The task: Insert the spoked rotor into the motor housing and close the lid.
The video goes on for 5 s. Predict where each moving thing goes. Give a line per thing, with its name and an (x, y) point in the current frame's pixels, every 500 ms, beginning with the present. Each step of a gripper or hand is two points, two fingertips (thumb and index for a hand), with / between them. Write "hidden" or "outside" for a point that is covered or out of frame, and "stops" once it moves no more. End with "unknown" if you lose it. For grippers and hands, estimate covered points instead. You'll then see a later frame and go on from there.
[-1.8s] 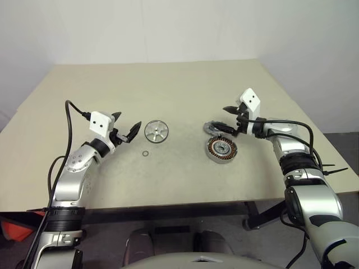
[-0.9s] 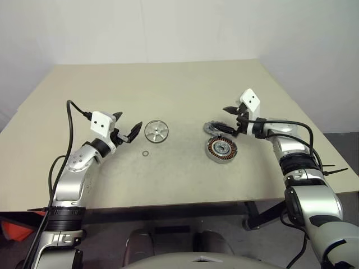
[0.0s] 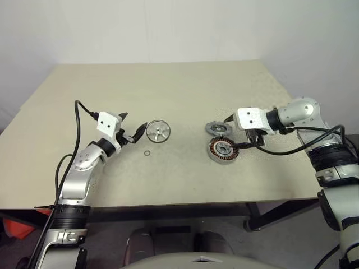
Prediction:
motor housing with copper coils: (223, 150) (223, 150) (223, 150) (223, 150) (222, 150) (222, 150) (222, 151) (210, 149) (198, 147) (192, 147) (190, 147)
grey motor lid: (219, 129) (219, 129) (219, 129) (219, 129) (219, 129) (219, 129) (218, 130) (207, 128) (195, 127) (188, 126) (186, 127)
left gripper: (128, 113)/(147, 122) (127, 114)/(146, 124) (126, 116)/(145, 126) (126, 118)/(145, 128) (126, 118)/(145, 128) (126, 118)/(145, 128) (125, 118)/(144, 128) (125, 118)/(144, 128) (125, 118)/(144, 128) (124, 118)/(143, 128) (122, 124)/(141, 133)
right gripper: (223, 122)/(231, 146) (226, 138)/(237, 162) (224, 144)/(237, 170) (218, 143)/(231, 168) (219, 145)/(233, 169) (221, 147)/(234, 171) (222, 148)/(229, 164) (210, 146)/(216, 162) (199, 144)/(204, 159) (187, 140)/(196, 160) (185, 131)/(194, 156)
human hand: outside outside outside outside outside (358, 100)/(355, 99) (356, 100)/(351, 99) (346, 92)/(339, 91) (345, 91)/(338, 91) (344, 96)/(337, 96) (309, 79)/(303, 78)

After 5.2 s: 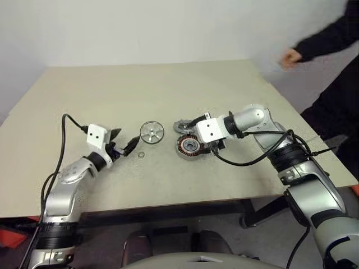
small metal ring: (141, 155) (144, 154) (127, 136) (116, 137) (117, 136) (116, 136) (118, 136) (118, 136) (117, 136) (117, 136) (159, 127)
left gripper: (121, 128)/(140, 136) (121, 138)/(138, 148) (120, 140)/(138, 151) (117, 137)/(135, 147) (104, 130)/(125, 132) (102, 133)/(123, 133) (107, 134)/(127, 134) (111, 134)/(127, 134) (116, 135)/(123, 135) (116, 135)/(119, 135) (156, 125)/(160, 127)
right gripper: (186, 127)/(194, 153) (179, 118)/(178, 143) (179, 117)/(176, 141) (179, 116)/(175, 140) (179, 115)/(175, 140) (181, 113)/(175, 137) (181, 113)/(175, 136) (182, 113)/(176, 136) (182, 110)/(176, 134) (183, 109)/(176, 132) (214, 108)/(205, 126)
human hand: (287, 67)/(281, 66) (172, 139)/(163, 140) (131, 136)/(123, 137) (160, 107)/(156, 104) (324, 93)/(317, 91) (335, 96)/(330, 94) (339, 99)/(334, 97) (338, 101)/(334, 99) (337, 100)/(333, 98) (336, 99)/(332, 97) (341, 100)/(337, 99)

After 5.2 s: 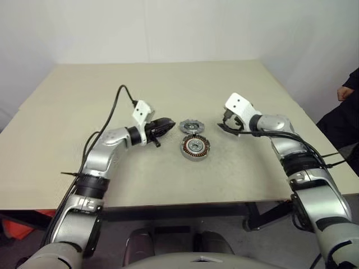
small metal ring: (175, 123) (194, 131) (201, 138) (200, 143) (199, 146) (198, 146) (198, 146) (198, 146) (198, 146) hidden hidden
left gripper: (172, 120)/(176, 123) (192, 129)/(195, 132) (199, 136)/(201, 139) (199, 141)/(201, 143) (198, 141)/(201, 146) (193, 127)/(200, 137) (168, 117)/(179, 126) (141, 123)/(153, 129) (140, 124)/(152, 130) stops
right gripper: (226, 108)/(217, 124) (230, 120)/(221, 137) (232, 123)/(222, 142) (233, 123)/(222, 142) (233, 123)/(222, 142) (229, 119)/(219, 139) (216, 117)/(207, 139) (203, 125)/(194, 145) (201, 130)/(192, 147) (199, 135)/(193, 146) (196, 140)/(193, 145)

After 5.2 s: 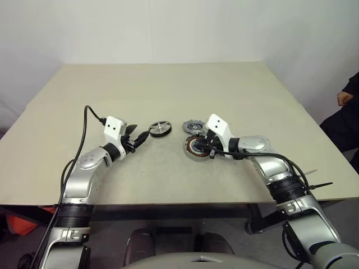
right gripper: (195, 142)/(193, 145) (196, 143)/(194, 146) (197, 144)/(195, 147) (200, 137)/(193, 152) (203, 132)/(194, 151) (205, 133)/(195, 153) (201, 137)/(196, 151) (199, 139)/(197, 147) (200, 142)/(199, 146) stops

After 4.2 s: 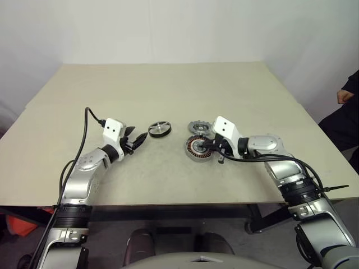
right gripper: (201, 143)/(199, 146) (201, 142)/(199, 145) (201, 142)/(198, 144) (199, 144)/(197, 147) (199, 143)/(197, 146) (199, 140)/(197, 143) (199, 137)/(197, 140) (197, 134)/(196, 137) (197, 134)/(196, 136) (199, 142)/(197, 145) (198, 133)/(197, 135)

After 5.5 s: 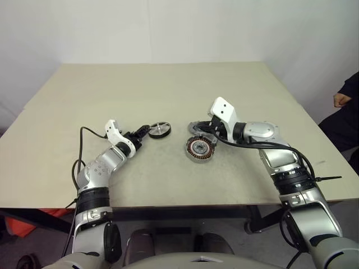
spoked rotor: (159, 130) (162, 131) (164, 130) (163, 127) (169, 124) (195, 129) (205, 141) (205, 144) (202, 146) (201, 148) (204, 150)
left gripper: (148, 126)/(151, 128) (157, 124)/(161, 126) (159, 123)/(162, 126) (158, 121)/(161, 123) (163, 118)/(166, 121) (189, 122)/(191, 125) (200, 132)/(202, 135) (200, 134)/(203, 137) (200, 131)/(202, 134) (190, 128)/(193, 131) (175, 128)/(177, 130)
right gripper: (197, 124)/(196, 126) (198, 123)/(196, 126) (201, 118)/(199, 120) (214, 109)/(212, 111) (229, 103)/(227, 105) (230, 106)/(227, 108) (231, 109)/(228, 111) (231, 107)/(229, 110) (230, 107)/(228, 109) (225, 110)/(223, 112) (218, 115)/(216, 117)
human hand: (340, 106)/(335, 106) (334, 113)/(329, 112) (333, 120)/(329, 120) (340, 120)/(336, 120) (346, 112)/(342, 111) (339, 96)/(335, 95) (343, 100)/(338, 99) (345, 100)/(340, 100) (345, 101)/(339, 100) (345, 102)/(339, 102) (346, 104)/(341, 104)

